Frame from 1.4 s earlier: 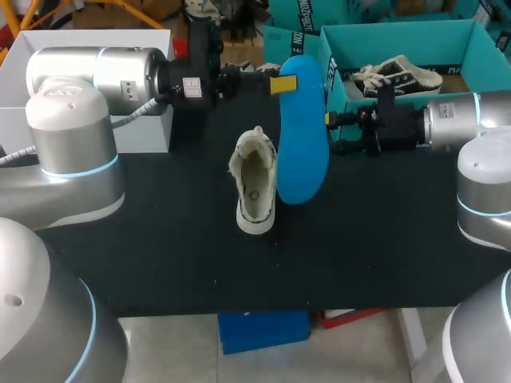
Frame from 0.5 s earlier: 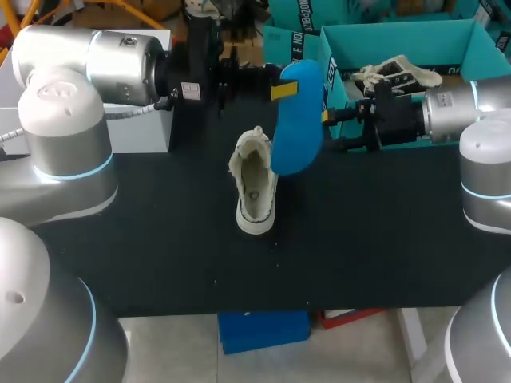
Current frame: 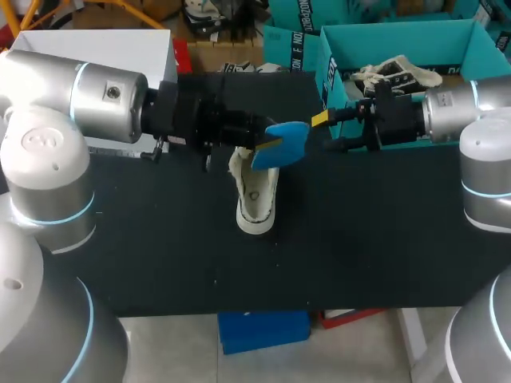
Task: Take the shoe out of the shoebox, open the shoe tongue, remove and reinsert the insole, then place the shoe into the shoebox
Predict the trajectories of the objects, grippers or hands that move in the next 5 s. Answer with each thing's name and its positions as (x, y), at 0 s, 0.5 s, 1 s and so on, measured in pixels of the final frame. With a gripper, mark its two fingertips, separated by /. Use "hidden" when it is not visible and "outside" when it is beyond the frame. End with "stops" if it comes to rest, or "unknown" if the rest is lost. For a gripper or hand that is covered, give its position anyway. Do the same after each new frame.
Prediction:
white and blue insole: (282, 146) (277, 154) (273, 161) (266, 171) (259, 181) (252, 191) (252, 189) (255, 187) (254, 182) (254, 176) (254, 170)
robot's left gripper: (287, 125)/(286, 128) (269, 164)/(269, 166) (271, 161)/(270, 164) (289, 209)/(288, 211) (268, 237)/(267, 239) (260, 228)/(259, 230) (262, 226)/(261, 227) (263, 225)/(262, 227) (253, 228)/(253, 229) (254, 210)/(253, 211) (260, 208)/(259, 209)

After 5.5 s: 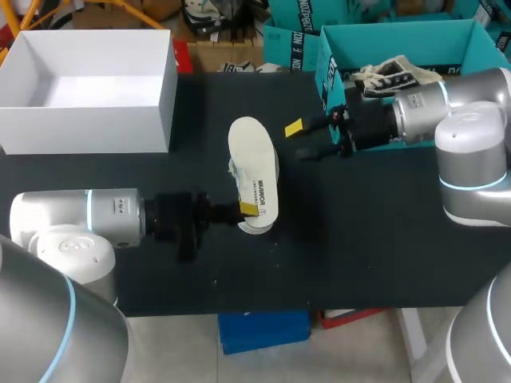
robot's left gripper: (260, 208)/(260, 209) (260, 208)/(260, 209) (260, 208)/(260, 209) (260, 208)/(260, 209) (258, 204)/(254, 211) (247, 182)/(227, 200) (239, 153)/(209, 169) (248, 127)/(210, 141) (253, 132)/(209, 143) (264, 133)/(219, 145) (285, 146)/(238, 158)
robot's right gripper: (286, 134)/(296, 153) (267, 147)/(277, 167) (254, 152)/(263, 169) (255, 161)/(256, 164) stops

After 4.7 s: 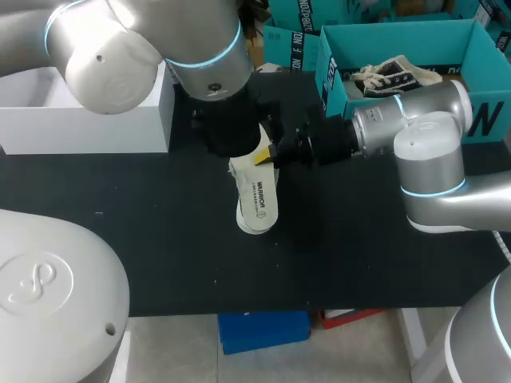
robot's left gripper: (276, 137)/(230, 149) (291, 155)/(243, 166) (290, 153)/(243, 163) (279, 134)/(233, 144) (272, 114)/(229, 125) (264, 95)/(222, 106) (261, 91)/(221, 103) (268, 117)/(226, 128) (278, 140)/(234, 151) (289, 156)/(244, 168) (297, 166)/(251, 180)

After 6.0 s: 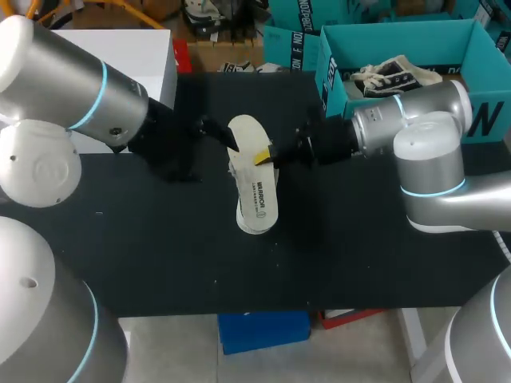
robot's left gripper: (240, 146)/(208, 174) (224, 140)/(201, 168) (218, 139)/(206, 169) (214, 148)/(213, 179) (221, 145)/(229, 173) (218, 151)/(228, 177) (230, 140)/(238, 167) (234, 141)/(240, 169) (238, 146)/(242, 162) (246, 152)/(246, 154) (249, 156)/(249, 157)

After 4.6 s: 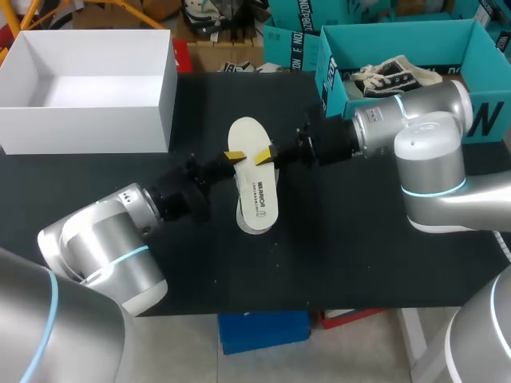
white and blue insole: (254, 172) (253, 179) (231, 193) (212, 203) (211, 206) (211, 210) (215, 211) (227, 207) (235, 203) (240, 198) (244, 194)
robot's left gripper: (246, 152)/(246, 154) (247, 157)/(247, 159) (226, 171)/(226, 172) (211, 181)/(210, 182) (214, 187)/(213, 189) (218, 196)/(218, 198) (219, 191)/(219, 192) (235, 188)/(234, 189) (242, 185)/(241, 186) (246, 181)/(244, 182) (251, 175)/(249, 176)
robot's right gripper: (254, 163)/(255, 164) (255, 159)/(263, 169) (271, 163)/(295, 184) (295, 180)/(327, 205) (322, 194)/(357, 223) (328, 195)/(364, 224) stops

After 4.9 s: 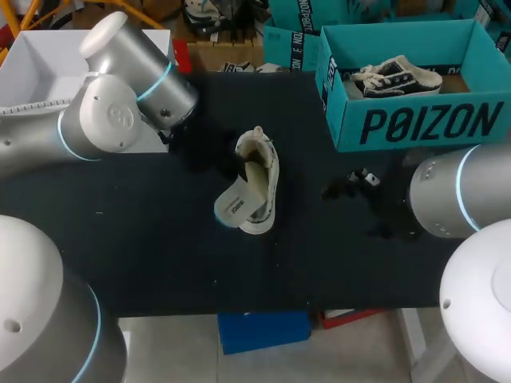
white and blue insole: (244, 195) (246, 193) (249, 191) (251, 188) (253, 185) (255, 184) (255, 184) (257, 184) (261, 182) (262, 182) (258, 184)
robot's left gripper: (249, 176)/(248, 177) (253, 171)/(251, 172) (249, 173)/(248, 174) (256, 169)/(255, 169) (257, 164)/(255, 165) (274, 157)/(256, 174) (270, 173)/(252, 188) (258, 183)/(257, 183) (260, 180)/(259, 180) (261, 182)/(260, 183) (252, 191)/(252, 192)

